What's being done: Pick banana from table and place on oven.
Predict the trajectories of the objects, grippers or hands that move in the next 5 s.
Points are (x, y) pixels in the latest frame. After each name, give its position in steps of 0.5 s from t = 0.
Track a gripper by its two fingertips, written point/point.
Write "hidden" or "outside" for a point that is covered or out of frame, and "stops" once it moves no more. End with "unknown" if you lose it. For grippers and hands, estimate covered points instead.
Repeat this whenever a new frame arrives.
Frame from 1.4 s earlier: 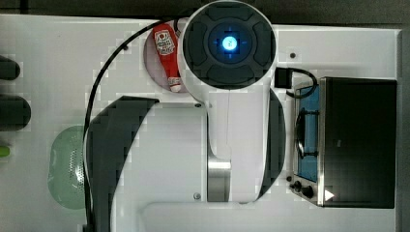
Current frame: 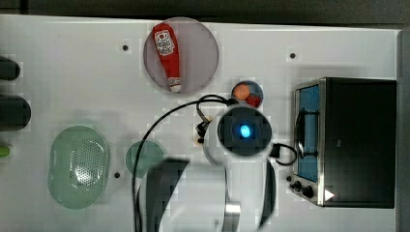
peeled yellow toy banana: (209, 137) (209, 137) (209, 137) (208, 139) (205, 139) (205, 137) (205, 143) (232, 150) (292, 153) hidden hidden
gripper: (230, 167)/(208, 138) (231, 156)/(214, 131) (232, 137)/(216, 115) (223, 158)/(209, 140) (217, 146)/(212, 140) (219, 134)/(213, 127) (224, 144)/(217, 134) (245, 148)/(236, 134) (330, 150)/(323, 137) (360, 156)/(351, 146) (375, 160)/(359, 148)

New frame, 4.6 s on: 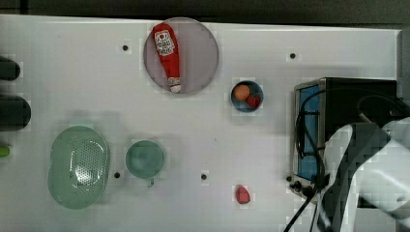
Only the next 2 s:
gripper: (365, 154)/(355, 146) (379, 159)/(356, 143) (392, 155)/(358, 134) (356, 138)/(320, 118) (257, 115)/(221, 89)

